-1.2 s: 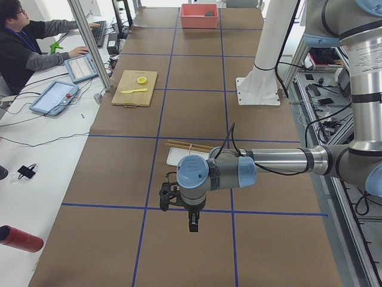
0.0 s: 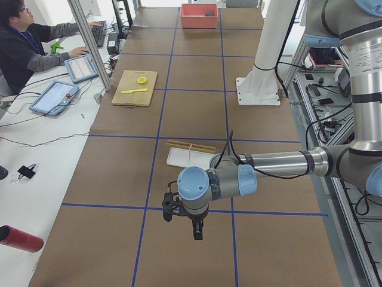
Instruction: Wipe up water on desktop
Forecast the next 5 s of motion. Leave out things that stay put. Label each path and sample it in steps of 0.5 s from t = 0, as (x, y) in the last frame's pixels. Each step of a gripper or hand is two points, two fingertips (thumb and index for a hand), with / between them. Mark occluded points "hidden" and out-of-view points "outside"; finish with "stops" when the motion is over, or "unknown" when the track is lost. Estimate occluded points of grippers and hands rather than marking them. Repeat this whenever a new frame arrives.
human hand on the left: (83, 47)/(89, 50) (83, 47)/(89, 49) (82, 47)/(88, 49) (76, 48)/(82, 51) (65, 52)/(71, 54) (53, 55)/(59, 58) (35, 69)/(40, 70) (28, 75)/(33, 75) (28, 76)/(32, 75) outside outside
human hand on the right: (95, 27)/(101, 25) (80, 18)/(85, 15) (65, 8)/(69, 5) outside outside outside outside outside outside outside outside
robot's left gripper: (199, 233)/(198, 209) (199, 233)/(198, 209) (196, 231)/(196, 207) (197, 230)/(197, 207) (197, 232)/(197, 208) (198, 233)/(198, 209) (196, 230)/(196, 206) (190, 224)/(192, 201) (187, 216)/(191, 194) stops

